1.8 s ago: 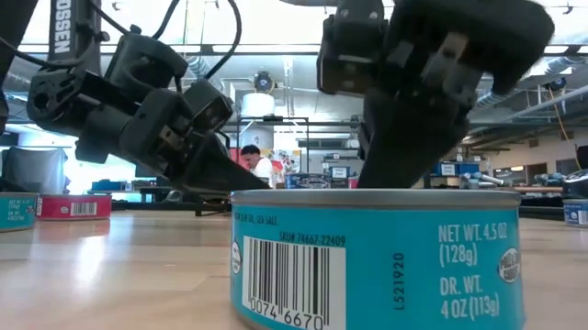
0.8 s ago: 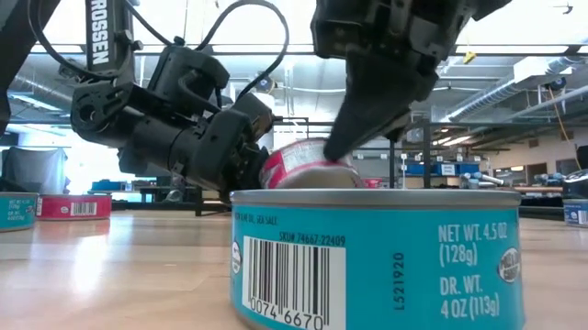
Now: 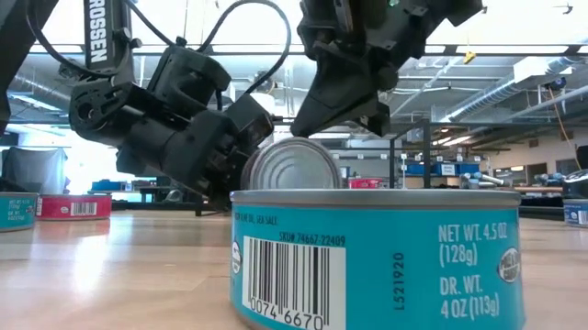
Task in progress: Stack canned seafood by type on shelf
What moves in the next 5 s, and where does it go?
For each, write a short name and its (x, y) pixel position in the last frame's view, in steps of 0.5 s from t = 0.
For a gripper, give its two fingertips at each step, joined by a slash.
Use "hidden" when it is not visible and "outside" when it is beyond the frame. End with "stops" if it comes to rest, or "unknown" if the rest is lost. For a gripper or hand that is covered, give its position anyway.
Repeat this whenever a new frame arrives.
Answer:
pink seafood can: (292, 183) hidden hidden hidden hidden (354, 201) (325, 178) (320, 174) (316, 172) (317, 177) (309, 179)
robot's left gripper: (310, 215)/(310, 215) (311, 213)/(310, 213) (318, 195)/(318, 195) (322, 203)/(322, 203) (338, 202)/(338, 202) (336, 207)/(336, 207) (325, 220)/(325, 220) (326, 219)/(326, 219) (272, 180)/(272, 180) (233, 172)/(232, 172) (282, 162)/(282, 162)
robot's right gripper: (299, 142)/(299, 143) (313, 113)/(317, 124) (357, 126)/(358, 150) (433, 149)/(431, 151) (434, 214)/(433, 214) (387, 188)/(387, 189) (356, 152)/(356, 153) (358, 145)/(360, 150) (370, 112)/(371, 114) (330, 176)/(332, 178) (339, 106)/(346, 121)

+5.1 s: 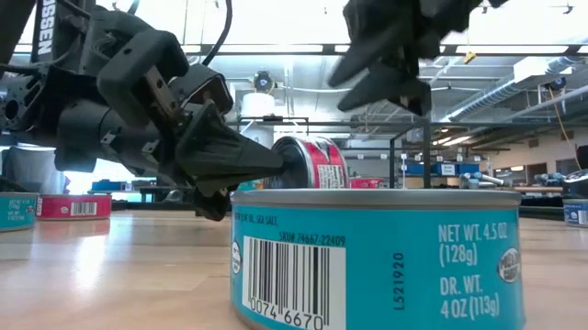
pink seafood can: (307, 179) (311, 179) (322, 179) (329, 181) (350, 117) (348, 130) (370, 170) (374, 179) stops
robot's left gripper: (283, 164)/(283, 164) (241, 164)/(241, 164) (232, 164)/(232, 164) (231, 165)/(231, 165) (234, 166)/(234, 166) (240, 167)/(240, 167) (240, 168)/(240, 168) (240, 170)/(239, 170) (248, 169)/(248, 168) stops
robot's right gripper: (331, 89)/(341, 111) (283, 104)/(320, 128) (293, 145)/(345, 161) (312, 156)/(347, 166) (350, 100)/(357, 102) (352, 128)/(350, 119) (373, 171)/(370, 162) (380, 182)/(375, 169) (362, 141)/(365, 141) (350, 163)/(350, 163) (363, 177)/(363, 177)

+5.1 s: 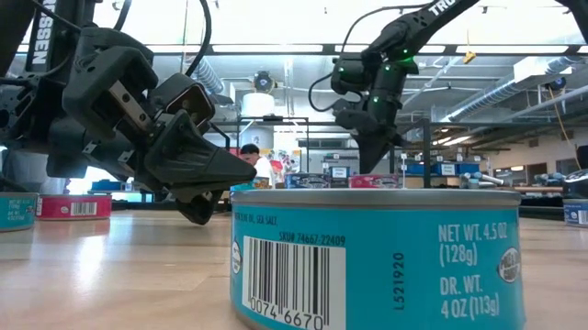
robot's left gripper: (251, 173)/(251, 173) (250, 172)/(250, 172) (256, 99)/(256, 99) outside (242, 68)/(242, 68) (96, 90)/(95, 90) (164, 124)/(164, 124) (286, 141)/(286, 141) (310, 179)/(309, 179) (304, 198)/(300, 202) (302, 205)/(301, 207)
robot's right gripper: (364, 177)/(365, 177) (363, 171)/(364, 171) (339, 83)/(340, 83) (325, 28)/(325, 29) (387, 30)/(387, 31) (400, 35)/(400, 36) (382, 53)/(382, 54) (384, 47)/(384, 47) (383, 44)/(384, 45) stops

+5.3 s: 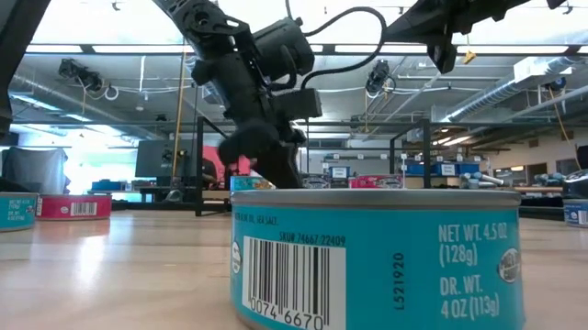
teal seafood can: hidden (308, 183) (302, 181) (296, 185) (295, 186) (295, 187) (293, 187) (293, 187) (293, 187) (286, 182) (266, 163)
robot's left gripper: (301, 201)/(301, 201) (313, 130)/(313, 130) (306, 139)/(306, 139) (314, 157)/(314, 157) (330, 151)/(332, 138) (310, 130)/(316, 108) (294, 142)/(312, 123) (290, 158)/(308, 145) (294, 172)/(311, 163) (297, 170)/(307, 164) (264, 137)/(271, 140)
robot's right gripper: (381, 39)/(381, 40) (394, 24)/(394, 26) (407, 40)/(407, 44) (404, 29)/(404, 33) (405, 28)/(404, 33) (412, 23)/(412, 27) (431, 16)/(429, 21) (434, 15)/(432, 19) (437, 18)/(435, 22) stops

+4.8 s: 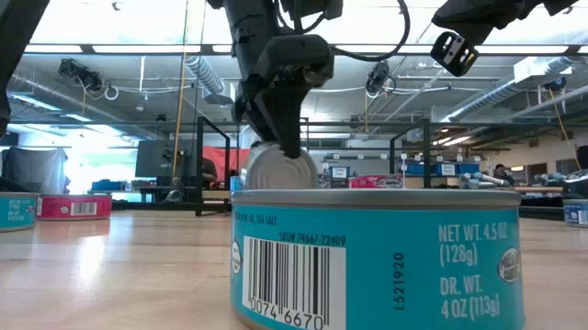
teal seafood can: (279, 177) (245, 141) (236, 169) (243, 176) (241, 180) stops
robot's left gripper: (284, 160)/(293, 157) (250, 129)/(255, 137) (244, 159)/(247, 168) (250, 167)/(252, 178) (247, 174)/(250, 184) (249, 167)/(252, 177) (308, 131)/(317, 133) (352, 116)/(352, 116) (304, 48)/(304, 48) (291, 45)/(291, 45) (291, 45)/(291, 45)
robot's right gripper: (437, 18)/(435, 23) (437, 19)/(435, 23) (429, 18)/(428, 23) (425, 21)/(424, 26) (425, 21)/(424, 26) (425, 22)/(424, 26) (420, 21)/(419, 25) (442, 29)/(441, 31) (529, 144)/(529, 144) (557, 175)/(558, 175) (584, 203)/(584, 202)

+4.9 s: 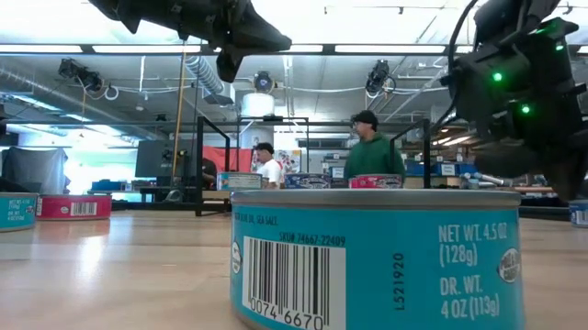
dark blue seafood can: (586, 214) hidden hidden (542, 207) (545, 208) (548, 210) (538, 210) (498, 211) hidden hidden hidden
robot's left gripper: (292, 44)/(292, 44) (290, 49)/(290, 48) (290, 50)/(290, 50) (290, 50)/(290, 49) (290, 50)/(290, 50) (290, 50)/(290, 49) (290, 50)/(290, 49) (289, 52)/(290, 51) (279, 73)/(279, 73) (265, 103)/(265, 102) (283, 139)/(283, 139)
robot's right gripper: (579, 202)/(580, 202) outside (534, 222)/(535, 221) (449, 160)/(451, 161) (512, 166)/(512, 166) (533, 188)/(533, 188) (530, 205)/(530, 205) (466, 203)/(466, 203) (385, 213)/(386, 213) (312, 126)/(313, 128) (394, 148)/(394, 149)

